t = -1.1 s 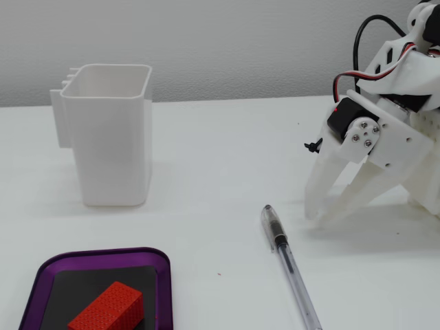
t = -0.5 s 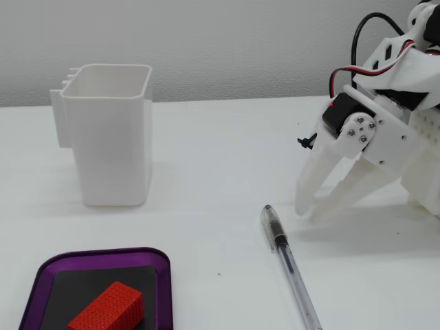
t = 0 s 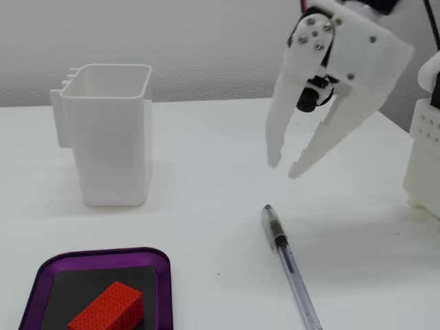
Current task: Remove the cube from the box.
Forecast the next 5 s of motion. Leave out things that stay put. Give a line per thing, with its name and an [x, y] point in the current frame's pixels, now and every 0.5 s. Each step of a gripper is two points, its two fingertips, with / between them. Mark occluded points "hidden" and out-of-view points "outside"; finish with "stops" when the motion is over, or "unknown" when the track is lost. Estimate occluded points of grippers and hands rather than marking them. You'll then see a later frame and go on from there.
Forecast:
red block: [107, 314] [107, 314] [107, 314] [118, 314] [131, 314] [136, 297] [160, 208] [184, 119] [270, 227] [260, 250] [256, 253]
shallow purple box: [99, 298] [99, 298] [99, 298] [105, 298] [114, 298] stops
white robot gripper: [273, 166]/[292, 177] [158, 204]/[217, 230] [42, 243]/[142, 284] [44, 271]/[146, 308] [75, 296]/[171, 324] [97, 293]/[176, 312] [124, 210]/[192, 225] [151, 126]/[208, 137] [239, 232]/[288, 229] [234, 252]/[280, 251] [228, 241]/[278, 242]

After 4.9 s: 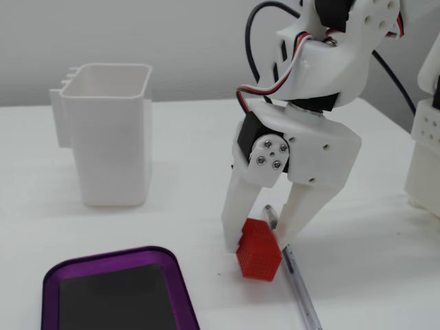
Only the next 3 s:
red block: [258, 250] [245, 269] stops
white robot gripper: [232, 251]/[279, 250] [213, 201]/[274, 210] [259, 98]/[311, 135] [269, 169]/[309, 196] [290, 200]/[318, 216] [310, 214]/[317, 221] [310, 214]/[317, 221]

